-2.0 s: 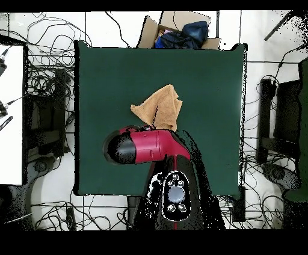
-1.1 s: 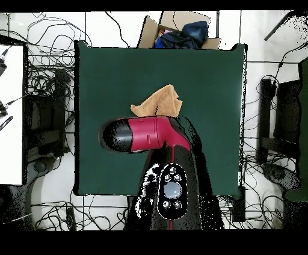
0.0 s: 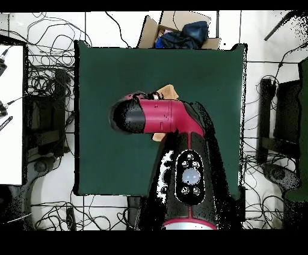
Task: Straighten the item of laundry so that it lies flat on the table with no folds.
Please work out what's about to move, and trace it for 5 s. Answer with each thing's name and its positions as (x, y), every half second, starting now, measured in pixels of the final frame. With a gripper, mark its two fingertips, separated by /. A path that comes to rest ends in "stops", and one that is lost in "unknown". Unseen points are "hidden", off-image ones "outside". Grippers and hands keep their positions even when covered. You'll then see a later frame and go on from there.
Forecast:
gripper: (144, 97)/(154, 95) (139, 92)/(149, 91) (137, 94)/(147, 94) (135, 93)/(144, 93) (135, 90)/(144, 90) (136, 93)/(145, 93) (132, 95)/(140, 96) (128, 98)/(136, 98) (124, 104)/(132, 105) (123, 108)/(131, 108) (126, 111)/(134, 111)

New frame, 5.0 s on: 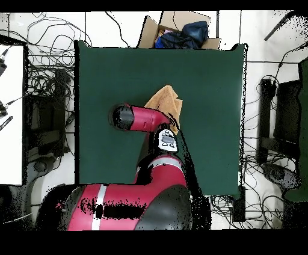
tan towel: (161, 113) (162, 114) (163, 115) (163, 114) (163, 114) (163, 114) (163, 113) (163, 113) (159, 109) (153, 104) (159, 93)
gripper: (126, 111)/(134, 111) (131, 115)/(139, 115) (134, 117)/(142, 117) (134, 117)/(142, 117) (139, 117)/(139, 117) (139, 117)/(139, 117) (143, 113)/(143, 113) (151, 101)/(151, 101) (154, 94)/(154, 94) (151, 93)/(151, 93) (159, 79)/(159, 79)

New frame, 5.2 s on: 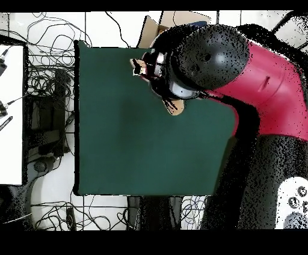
tan towel: (165, 87) (184, 81) (205, 73) (213, 67) (205, 71) (190, 73) (181, 74) (179, 77) (178, 82) (172, 90) (166, 97)
gripper: (166, 72)/(166, 72) (196, 58)/(196, 58) (234, 39)/(234, 39) (243, 41)/(243, 41) (236, 41)/(236, 41) (215, 39)/(215, 39) (192, 38)/(192, 38) (180, 46)/(180, 46) (178, 62)/(178, 62) (165, 83)/(165, 83) (151, 94)/(151, 94)

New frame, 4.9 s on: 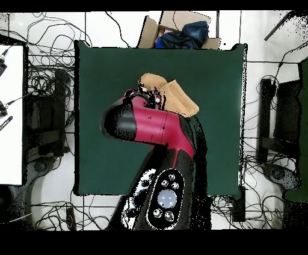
tan towel: (167, 96) (163, 100) (157, 105) (155, 113) (153, 118) (152, 120) stops
gripper: (154, 92)/(154, 92) (142, 102)/(142, 102) (133, 113)/(133, 113) (132, 125)/(132, 125) (132, 134)/(132, 134) (129, 141)/(129, 141) (123, 142)/(131, 145) (123, 140)/(131, 144) (133, 133)/(141, 137) (139, 114)/(148, 118) (143, 105)/(151, 109)

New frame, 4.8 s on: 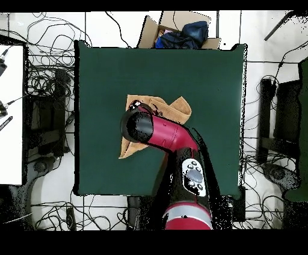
gripper: (143, 105)/(151, 109) (142, 105)/(150, 109) (143, 110)/(151, 114) (143, 115)/(151, 119) (142, 116)/(149, 120) stops

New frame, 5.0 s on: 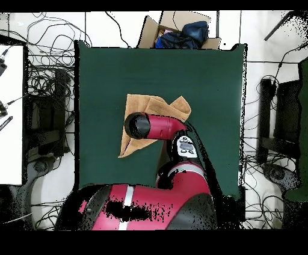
tan towel: (151, 120) (151, 120) (152, 121) (152, 121) (153, 121) (154, 121) (157, 121) (159, 124) (159, 125) (157, 125) (156, 125)
gripper: (141, 118)/(149, 120) (141, 119)/(149, 121) (145, 121)/(153, 122) (153, 124)/(153, 124) (154, 124)/(154, 124) (160, 125)/(160, 125) (170, 129)/(170, 129) (178, 137)/(178, 137) (177, 136)/(177, 136) (169, 132)/(169, 132) (168, 133)/(168, 133)

